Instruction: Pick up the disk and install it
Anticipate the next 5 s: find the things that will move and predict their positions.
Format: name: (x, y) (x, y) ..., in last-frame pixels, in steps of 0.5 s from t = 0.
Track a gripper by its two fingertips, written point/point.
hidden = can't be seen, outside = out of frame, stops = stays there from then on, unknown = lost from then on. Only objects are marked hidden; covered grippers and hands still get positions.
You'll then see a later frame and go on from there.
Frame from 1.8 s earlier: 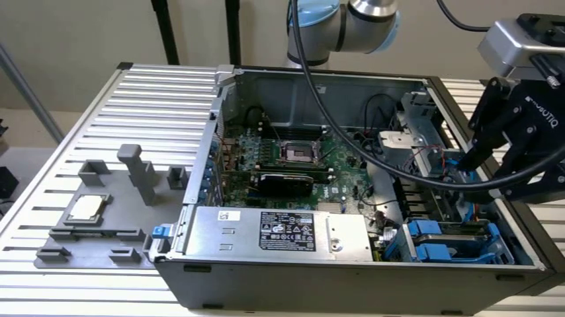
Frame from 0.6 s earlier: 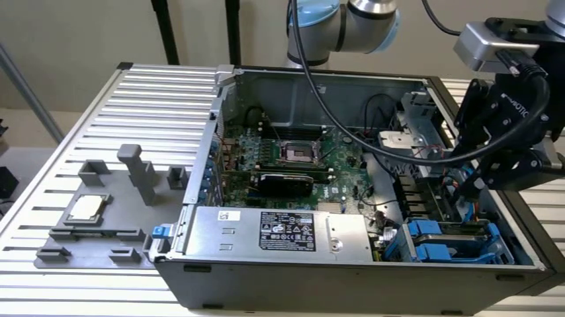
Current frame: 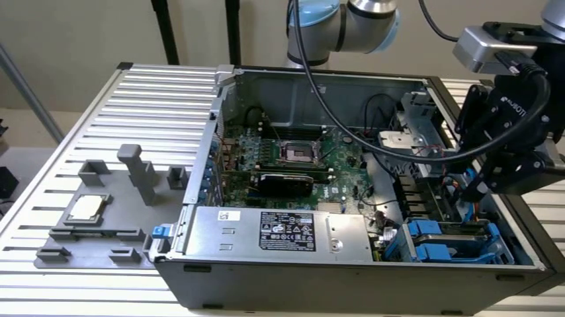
gripper: (454, 171)/(468, 197) (454, 172)/(468, 197) (455, 173)/(470, 197) (456, 176)/(471, 200) (457, 181)/(469, 199) (457, 182)/(468, 199) (459, 188)/(465, 197) (459, 189)/(465, 198) (460, 191)/(466, 199) (462, 194)/(465, 198) (461, 196)/(464, 199)

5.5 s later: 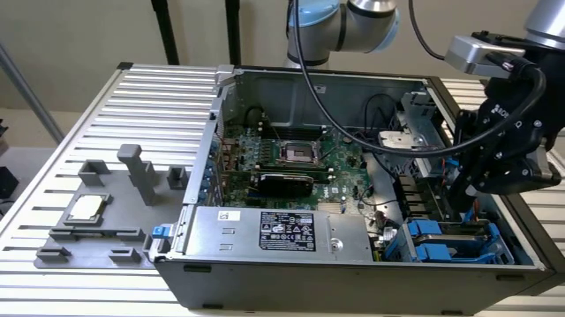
gripper: (454, 200)/(457, 204) (455, 207)/(458, 211) (456, 210)/(458, 214) (455, 210)/(457, 214) (453, 211)/(455, 216) (451, 213)/(453, 218) (449, 216)/(451, 220) stops

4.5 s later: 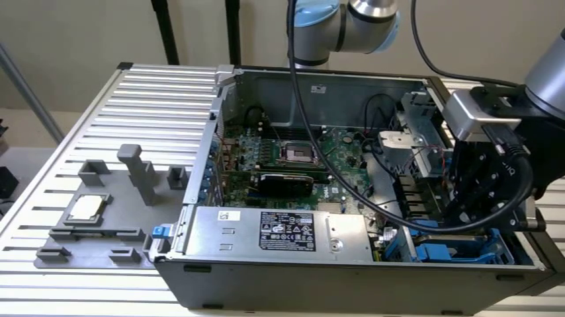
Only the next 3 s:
gripper: (449, 217)/(451, 222) (448, 218)/(450, 222) (447, 219)/(449, 224) (445, 217)/(449, 226) (446, 213)/(451, 223) (438, 210)/(443, 221) (435, 210)/(439, 221)

